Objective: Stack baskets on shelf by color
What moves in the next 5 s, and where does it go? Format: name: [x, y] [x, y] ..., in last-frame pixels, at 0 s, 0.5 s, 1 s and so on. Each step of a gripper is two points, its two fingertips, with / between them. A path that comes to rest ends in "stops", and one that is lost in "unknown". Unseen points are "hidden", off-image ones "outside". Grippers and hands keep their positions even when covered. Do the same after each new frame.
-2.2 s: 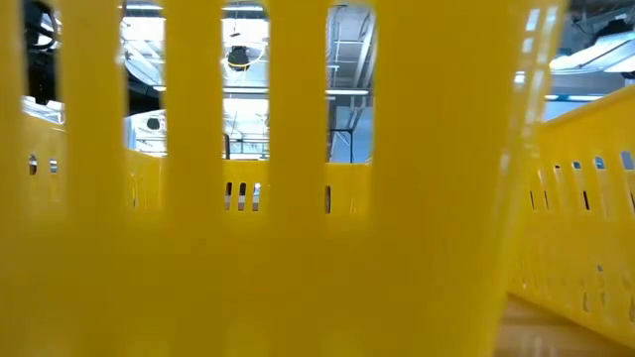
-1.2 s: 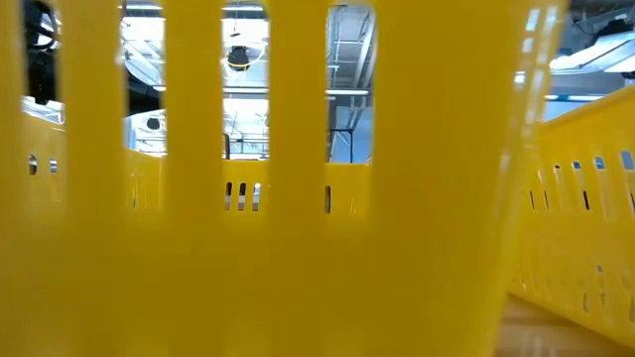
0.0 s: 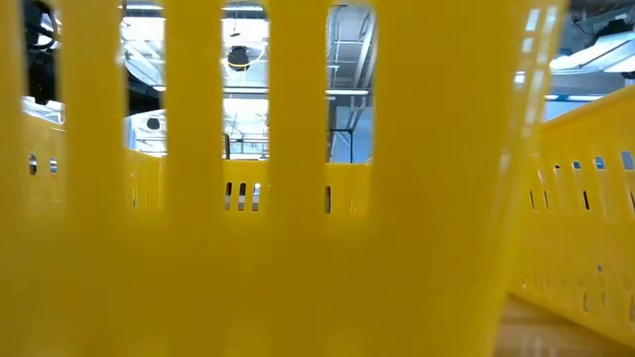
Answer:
green plastic basket: hidden hidden [363, 34] [335, 61] [346, 75] [359, 94] [371, 115] [383, 137] [383, 141] stops
right gripper: outside outside [389, 40]/[393, 38] [363, 68]/[367, 65] [379, 78]/[383, 75] [390, 95]/[394, 92] [398, 115]/[402, 112] [407, 135]/[411, 132] stops

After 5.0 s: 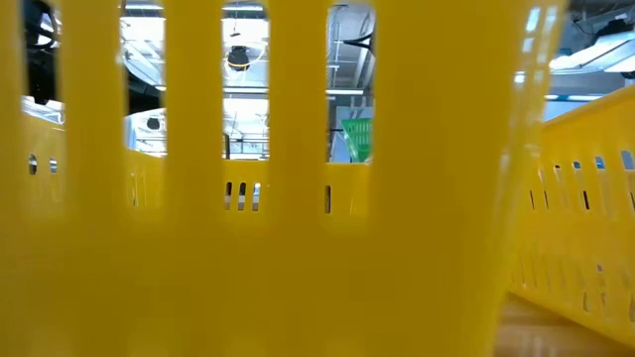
left gripper: [179, 106]/[171, 101] [179, 106]/[171, 101] [179, 106]/[171, 101] [179, 106]/[171, 101] [179, 106]/[171, 101] [142, 106]/[145, 101] [96, 107]/[112, 101] [88, 114]/[110, 108] [120, 135]/[117, 128] [153, 156]/[125, 149] [163, 179]/[139, 174]
right gripper: [407, 140]/[411, 137] [407, 140]/[411, 137] [406, 140]/[410, 137] [399, 134]/[410, 132] [395, 133]/[419, 133] [397, 113]/[423, 113] [401, 87]/[426, 87] [404, 75]/[429, 75] outside outside outside

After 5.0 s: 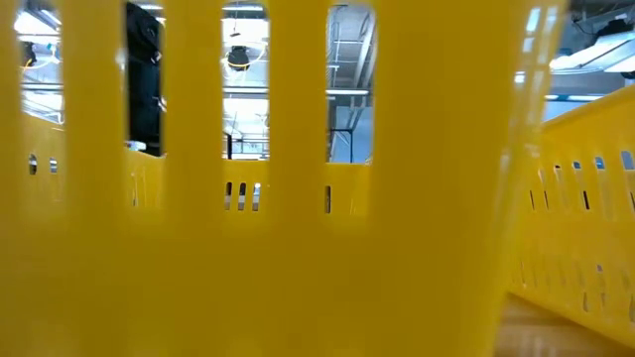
green plastic basket: hidden hidden hidden hidden [154, 73] [224, 50] [282, 67] [282, 68] [284, 67] [292, 75] [295, 78]
left gripper: [164, 178]/[139, 173] [155, 190]/[146, 187] [147, 150]/[140, 148] [139, 108]/[133, 106] [140, 67]/[135, 65] [204, 52]/[199, 50] [258, 63]/[254, 61] [260, 64]/[256, 62] [262, 64]/[258, 62] [273, 77]/[269, 74] [279, 80]/[275, 77]
right gripper: outside outside outside outside outside outside [390, 64]/[415, 64] [398, 67]/[422, 67] [407, 69]/[432, 69] [390, 55]/[408, 66] [333, 42]/[343, 59]

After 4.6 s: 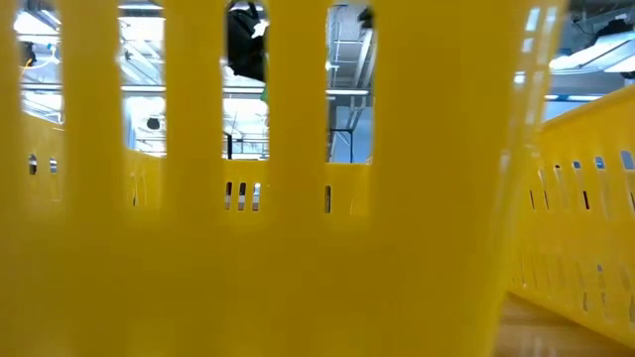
green plastic basket: [295, 79] [296, 77] [298, 78] [299, 79] [306, 81] [321, 84] [335, 87] [372, 84] [367, 123] [369, 137] [374, 136]
left gripper: [278, 83]/[274, 80] [280, 78]/[276, 75] [282, 76]/[278, 72] [284, 74]/[280, 69] [273, 67]/[266, 61] [239, 53]/[230, 45] [206, 40]/[195, 30] outside outside outside outside
right gripper: [382, 48]/[397, 64] [316, 40]/[323, 58] [319, 60]/[327, 72] [323, 79]/[330, 87] [330, 93]/[336, 96] [343, 96]/[348, 99] [355, 99]/[359, 102] [389, 87]/[393, 89] [388, 123]/[391, 125] [390, 134]/[394, 136] [394, 133]/[398, 135]

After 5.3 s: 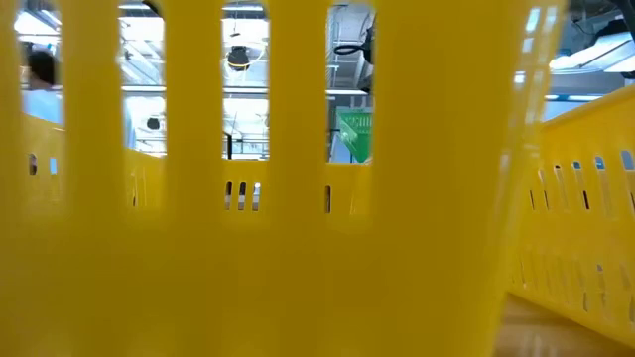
green plastic basket: [375, 137] [375, 142] [375, 148] [370, 164] [373, 182] [373, 182] [373, 182] hidden hidden hidden hidden
right gripper: [395, 134]/[399, 136] [396, 139]/[400, 141] [397, 144]/[402, 146] [387, 140]/[407, 142] [372, 118]/[389, 120] [335, 118]/[340, 120] [332, 162]/[338, 164] [346, 165]/[352, 166] [346, 134]/[353, 136] [351, 115]/[359, 117] [358, 123]/[365, 124]

